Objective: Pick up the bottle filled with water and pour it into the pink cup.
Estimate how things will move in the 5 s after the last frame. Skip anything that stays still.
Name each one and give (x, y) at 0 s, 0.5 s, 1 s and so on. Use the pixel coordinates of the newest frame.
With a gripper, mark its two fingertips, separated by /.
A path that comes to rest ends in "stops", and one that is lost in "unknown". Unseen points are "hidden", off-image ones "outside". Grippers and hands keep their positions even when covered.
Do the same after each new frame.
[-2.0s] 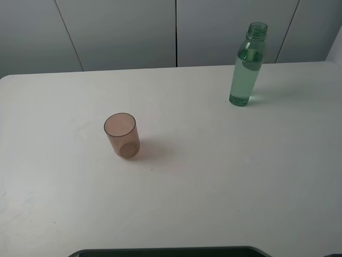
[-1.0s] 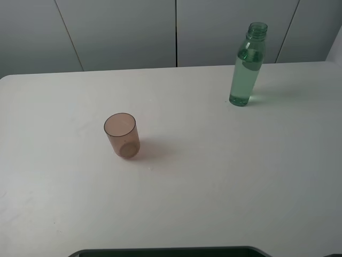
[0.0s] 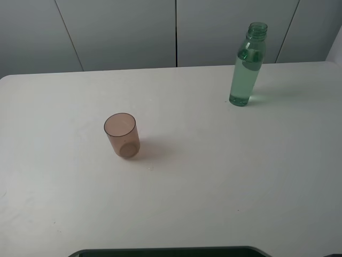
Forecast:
black robot gripper: outside outside outside (289, 29)/(336, 35) (265, 53)/(311, 53) (251, 58)/(295, 56) (239, 59)/(282, 55) (233, 60)/(273, 55) (228, 60)/(266, 56) (227, 62)/(263, 57) (231, 63)/(260, 58)

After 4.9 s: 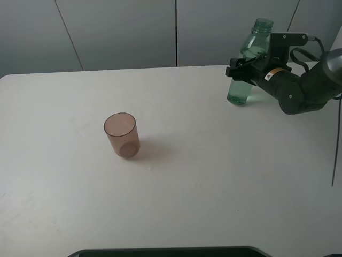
green transparent bottle: (250, 62) (249, 63) (252, 53) (251, 28) (222, 32) (197, 49) (189, 70) (191, 83) (190, 79) (188, 75) (188, 77)
black robot gripper: (231, 63)/(260, 58) (231, 64)/(260, 58) (233, 54)/(263, 48) (230, 30)/(263, 23) (204, 40)/(235, 27) (185, 63)/(209, 41) (180, 85)/(196, 59) (183, 98)/(192, 70) (184, 95)/(191, 66) (182, 91)/(190, 62) (183, 93)/(188, 63)

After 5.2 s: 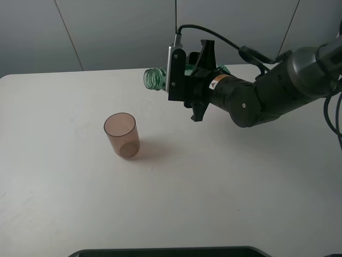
green transparent bottle: (188, 77) (184, 75) (180, 74) (175, 76) (169, 81) (167, 84) (168, 85) (169, 84) (171, 84) (173, 83) (174, 80)
black robot gripper: (184, 93)/(188, 64) (181, 92)/(183, 62) (178, 90)/(179, 61) (176, 92)/(173, 63) (173, 96)/(165, 68) (172, 98)/(161, 71) (173, 99)/(163, 72) (174, 98)/(164, 72) (175, 98)/(165, 71) (177, 97)/(167, 70) (177, 94)/(168, 67)

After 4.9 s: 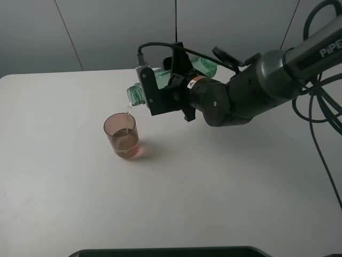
green transparent bottle: (174, 80) (174, 80) (174, 80) (172, 70) (182, 42) (196, 31) (206, 40) (214, 48) (213, 55) stops
black robot gripper: (177, 94)/(168, 67) (178, 94)/(167, 67) (178, 94)/(167, 67) (170, 86)/(172, 56) (171, 55)/(192, 30) (179, 39)/(209, 22) (189, 46)/(217, 34) (196, 53)/(223, 46) (196, 59)/(222, 52) (194, 56)/(227, 45) (200, 28)/(236, 19)

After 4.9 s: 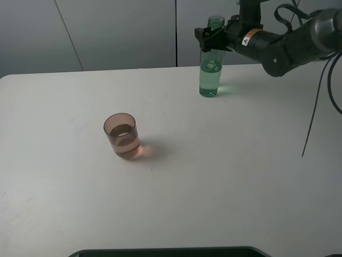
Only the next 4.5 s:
black robot gripper: (196, 33)/(231, 22) (221, 1)/(261, 1) (281, 21)/(328, 25) outside outside outside outside outside outside outside

